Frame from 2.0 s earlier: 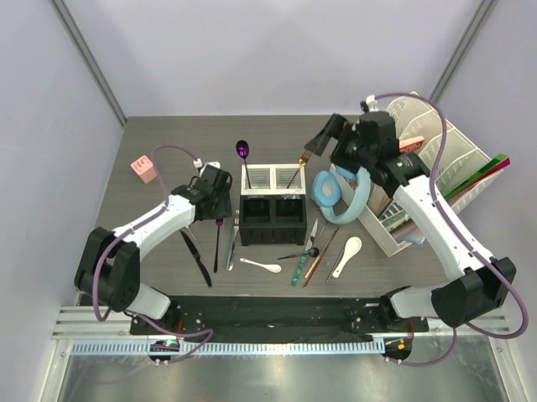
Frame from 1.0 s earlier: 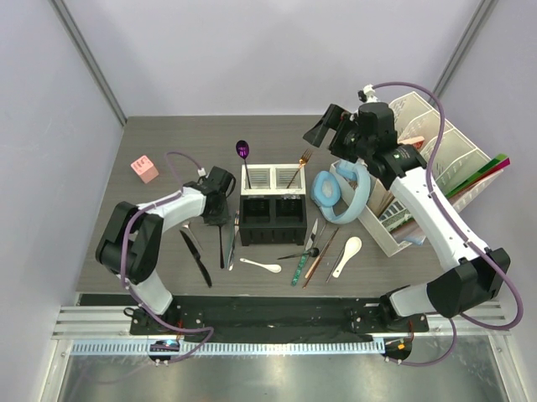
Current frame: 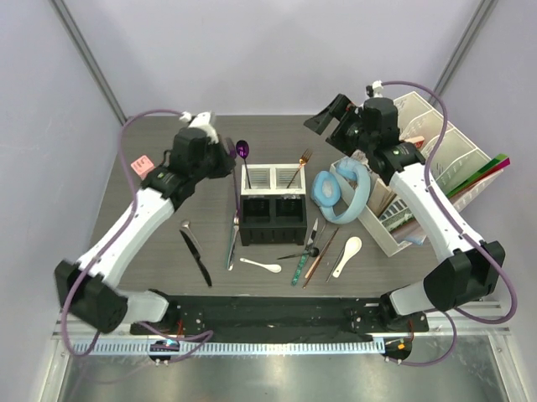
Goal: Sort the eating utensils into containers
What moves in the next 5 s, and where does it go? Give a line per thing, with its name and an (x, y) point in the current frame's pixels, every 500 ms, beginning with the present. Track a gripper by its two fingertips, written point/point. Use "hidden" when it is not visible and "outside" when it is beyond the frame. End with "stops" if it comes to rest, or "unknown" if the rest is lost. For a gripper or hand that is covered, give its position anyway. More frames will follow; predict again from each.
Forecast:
purple fork: (234, 176) (274, 146) (288, 157) (296, 165) stops
robot's left gripper: (235, 162)/(235, 162) (280, 128)/(280, 128) (297, 146)/(297, 146) (297, 166)/(297, 166) (277, 160)/(293, 164) (219, 177)/(235, 176) (218, 216)/(230, 214) (220, 231)/(231, 229) (220, 232)/(229, 231) (208, 227)/(217, 226) (223, 229)/(232, 228)
robot's right gripper: (306, 123)/(326, 139) (303, 132)/(323, 148) (315, 138)/(335, 155) (316, 154)/(336, 171) (316, 153)/(337, 171) (322, 158)/(344, 176) (321, 164)/(343, 182) (321, 165)/(343, 183) (320, 166)/(342, 183) stops

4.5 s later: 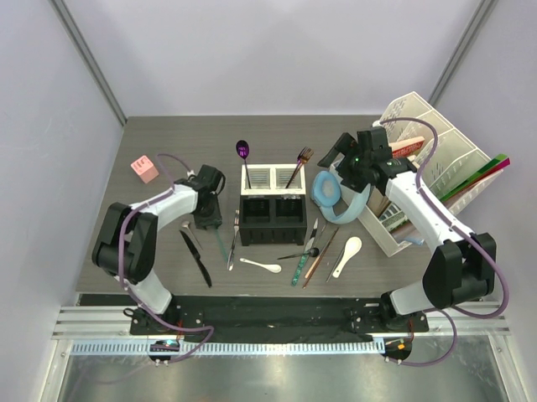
silver fork: (233, 240) (233, 240) (233, 239) (232, 239) (215, 226) (225, 177) (279, 140) (284, 154) (289, 168) (293, 173) (294, 173)
robot's left gripper: (208, 228)/(216, 226) (225, 231)/(233, 230) (232, 237)/(238, 237) (232, 236)/(232, 236) (215, 224)/(215, 224) (225, 174)/(225, 174) (281, 137)/(281, 137) (288, 161)/(288, 161) (292, 163)/(296, 164) (276, 161)/(293, 165) (211, 184)/(228, 180)
robot's right gripper: (320, 164)/(341, 181) (318, 164)/(338, 182) (319, 163)/(339, 181) (319, 162)/(339, 180) (318, 162)/(338, 181) (317, 159)/(336, 178) (318, 154)/(338, 172) (321, 150)/(341, 168) (322, 157)/(343, 175) (325, 160)/(346, 178) (324, 161)/(345, 180)

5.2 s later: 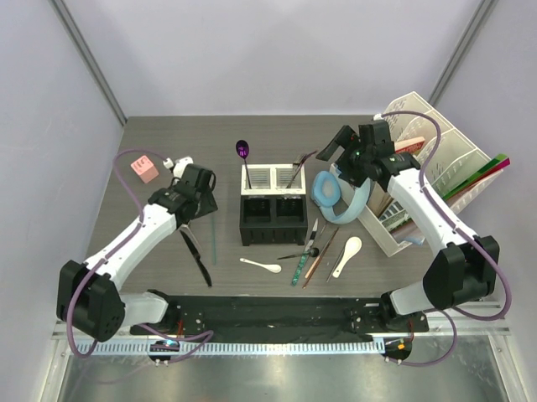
black knife: (196, 258) (196, 258) (196, 258) (195, 259) (194, 260) (193, 253) (191, 240) (194, 238) (195, 241) (194, 241) (192, 236)
robot's left gripper: (192, 211)/(209, 205) (178, 240)/(193, 231) (185, 255)/(195, 248) (190, 261)/(201, 255) (196, 260)/(197, 259) (197, 252)/(198, 252) (189, 235)/(190, 234) (192, 242)/(196, 239) (191, 244)/(198, 240) (197, 246)/(197, 246) (189, 239)/(189, 239)
robot's right gripper: (319, 157)/(340, 175) (310, 158)/(331, 175) (308, 158)/(328, 175) (310, 158)/(330, 175) (310, 158)/(330, 176) (314, 157)/(333, 175) stops

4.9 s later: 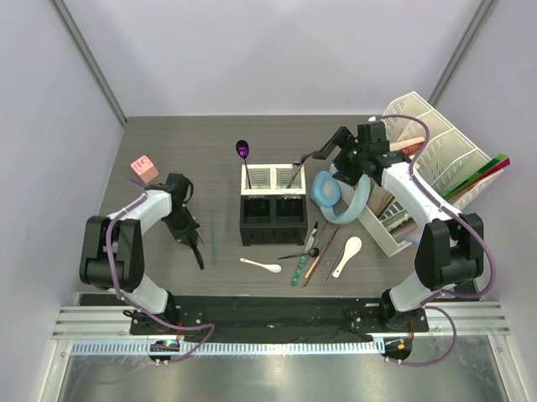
black knife: (192, 240) (189, 215) (201, 186) (242, 167) (258, 186) (265, 192) stops
robot's left gripper: (193, 244)/(193, 244) (179, 215)/(179, 215) (203, 186)/(204, 185) (249, 174)/(249, 174) (258, 198)/(258, 198) (262, 207)/(263, 207) (245, 198)/(262, 201) (199, 192)/(215, 187) (186, 222)/(200, 216) (192, 227)/(201, 223) (194, 223)/(199, 220)

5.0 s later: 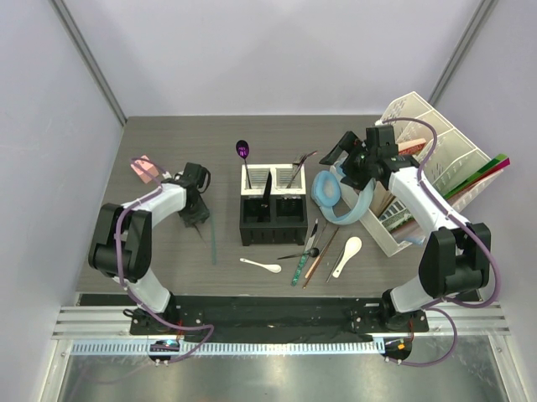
small silver spoon: (196, 228) (197, 227) (199, 195) (222, 159) (245, 170) (250, 178) hidden (251, 182) stops
robot's left gripper: (192, 224)/(201, 220) (196, 222)/(196, 222) (193, 203)/(193, 203) (223, 140)/(223, 140) (245, 147)/(245, 147) (251, 159)/(251, 159) (250, 160)/(258, 158) (236, 151)/(253, 147) (198, 190)/(213, 186) (205, 222)/(214, 220) (213, 228)/(213, 228)
robot's right gripper: (323, 162)/(342, 179) (324, 161)/(343, 179) (323, 161)/(341, 180) (319, 155)/(335, 175) (313, 130)/(326, 148) (312, 139)/(323, 159) (316, 151)/(325, 172) (320, 152)/(328, 173) (321, 150)/(332, 171) (319, 154)/(330, 175) (317, 157)/(328, 177)

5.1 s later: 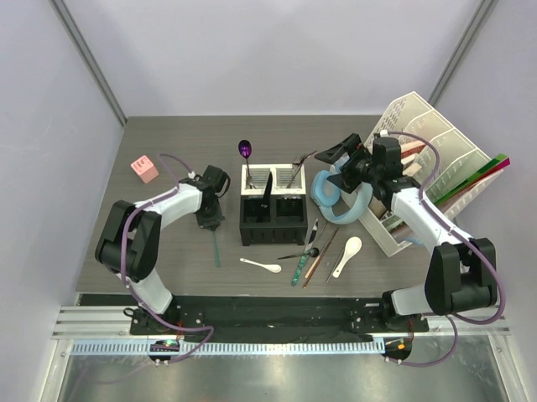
teal chopstick: (215, 240) (223, 217) (258, 179) (281, 179) (289, 193) (293, 199) (298, 204) stops
robot's left gripper: (213, 228)/(213, 228) (208, 193)/(208, 193) (263, 164)/(263, 164) (288, 158)/(288, 158) (289, 182)/(289, 182) (298, 191)/(301, 192) (292, 195)/(304, 198) (262, 212)/(273, 216) (250, 247)/(260, 255) (258, 256)/(265, 263) (260, 249)/(268, 256)
robot's right gripper: (317, 156)/(328, 177) (318, 148)/(330, 169) (320, 145)/(332, 167) (320, 146)/(332, 168) (319, 150)/(331, 171) (318, 157)/(331, 178) (321, 155)/(333, 176) (309, 146)/(328, 164) (309, 158)/(328, 176) (309, 162)/(328, 180) (304, 172)/(323, 190)

